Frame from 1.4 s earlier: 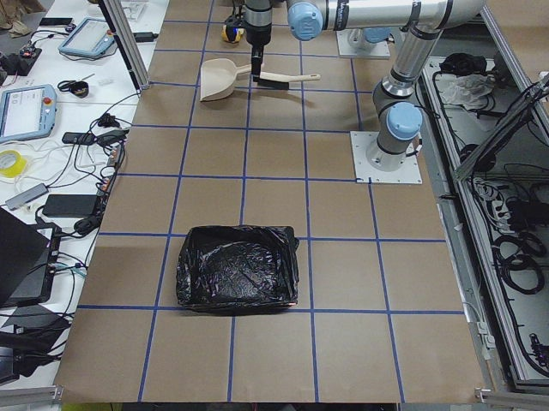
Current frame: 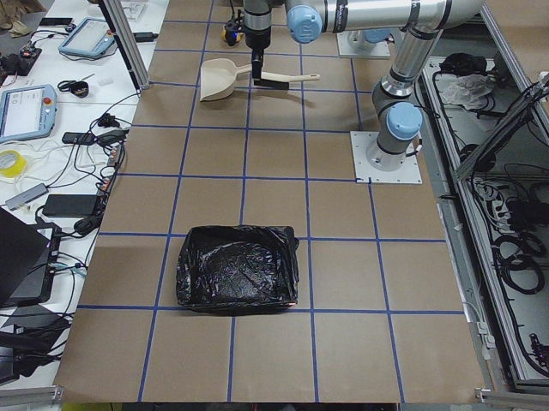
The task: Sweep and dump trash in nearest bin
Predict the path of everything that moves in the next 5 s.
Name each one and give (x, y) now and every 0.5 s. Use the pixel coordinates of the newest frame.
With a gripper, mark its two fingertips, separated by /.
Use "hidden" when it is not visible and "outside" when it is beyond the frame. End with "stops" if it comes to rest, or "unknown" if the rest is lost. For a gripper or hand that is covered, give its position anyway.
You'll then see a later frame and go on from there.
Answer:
beige dustpan: (222, 78) (222, 78) (222, 78) (222, 78) (222, 78) (222, 78) (220, 72) (214, 59) (209, 46) (212, 17) (222, 7)
hand brush with black bristles: (282, 80) (282, 80) (282, 80) (282, 80) (282, 80) (282, 80) (282, 80) (282, 80) (282, 80) (281, 79) (272, 74)
robot's left gripper: (258, 86)/(259, 69) (259, 87)/(261, 69) (262, 89)/(263, 72) (277, 83)/(280, 67) (289, 81)/(292, 66) (299, 82)/(302, 68) (305, 81)/(308, 67) (309, 83)/(312, 70) (312, 86)/(315, 74) (312, 84)/(314, 79) (306, 78)/(307, 74)
robot's right gripper: (254, 1)/outside outside (244, 19)/(245, 8) (245, 52)/(244, 40) (249, 74)/(248, 61) (253, 79)/(251, 68) (253, 77)/(252, 71) (251, 73)/(251, 69) (240, 48)/(239, 44) (242, 12)/(239, 8) outside

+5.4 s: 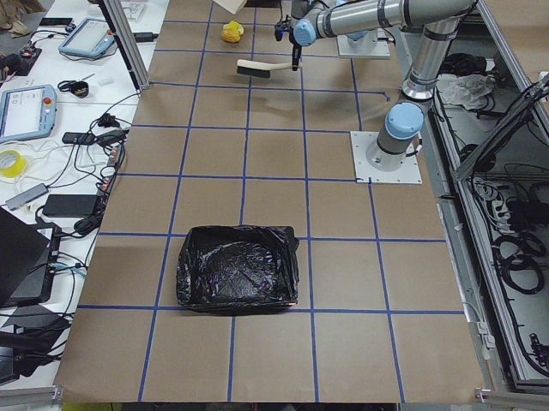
beige dustpan: (232, 1) (233, 4) (235, 6) (237, 9) (237, 11) stops
hand brush with black bristles: (262, 69) (247, 61) (232, 54) (216, 47) (219, 44) (223, 42) (229, 36) (235, 26) (242, 16) (247, 8) (251, 3)
orange-yellow lump: (231, 36) (231, 36) (231, 36) (231, 36) (231, 35) (231, 33) (233, 28) hidden hidden hidden (241, 15)
yellow sponge piece: (232, 28) (232, 28) (232, 28) (232, 28) (232, 28) (233, 28) (234, 25) (234, 18) (234, 10) stops
robot's left gripper: (294, 72)/(295, 68) (274, 60)/(274, 56) (256, 54)/(256, 50) (247, 47)/(247, 43) (247, 44)/(247, 40) (251, 43)/(251, 39) (257, 37)/(257, 32) (264, 26)/(264, 21) (269, 14)/(268, 10) (277, 8)/(276, 3) outside

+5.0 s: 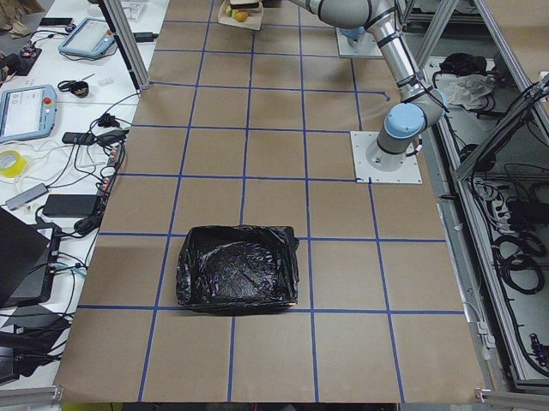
hand brush with black bristles: (251, 3) (240, 11) (230, 19) (245, 41) (261, 62) (273, 77) (277, 77) (279, 79) stops
orange-yellow lump: (241, 15) (241, 15) (241, 13) (239, 9) (238, 5) (237, 3) hidden hidden hidden hidden hidden
robot's left gripper: outside (265, 11)/(265, 6) (251, 32)/(250, 27) (265, 58)/(265, 54) (291, 71)/(291, 67) (305, 75)/(305, 70) (309, 74)/(309, 70) (310, 77)/(310, 73) (312, 80)/(312, 75) (312, 80)/(312, 74) (303, 70)/(303, 59)

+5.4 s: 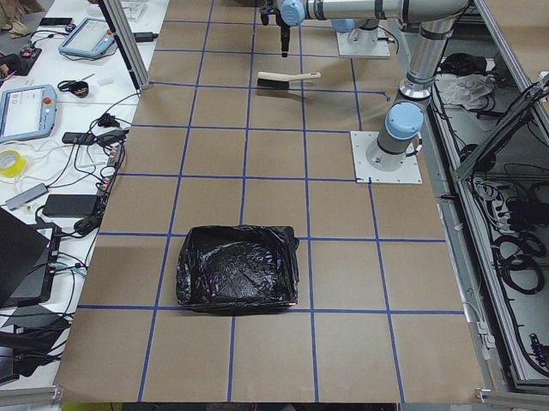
beige dustpan: hidden hidden hidden hidden hidden hidden (211, 50) (217, 66) (220, 76) stops
robot's left gripper: (283, 58)/(283, 44) (256, 65)/(253, 50) (242, 81)/(242, 65) (247, 79)/(248, 63) (259, 78)/(261, 62) (261, 81)/(263, 64) stops
robot's right gripper: outside outside outside outside outside (234, 14)/(232, 9) (243, 46)/(242, 42) (248, 65)/(247, 60) (250, 70)/(250, 66) stops

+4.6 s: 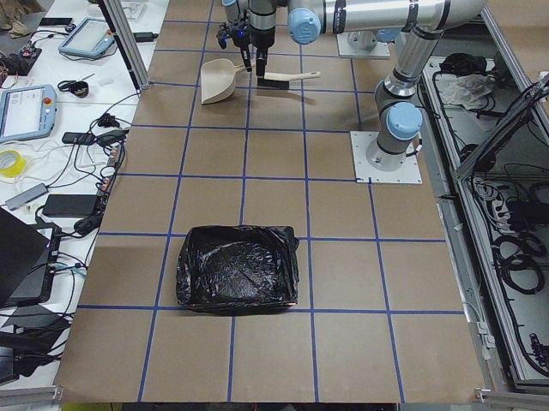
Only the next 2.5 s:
robot's right gripper: (251, 73)/(250, 68) (250, 74)/(249, 70) (249, 74)/(248, 67) (247, 67)/(245, 55) (239, 34)/(239, 23) outside

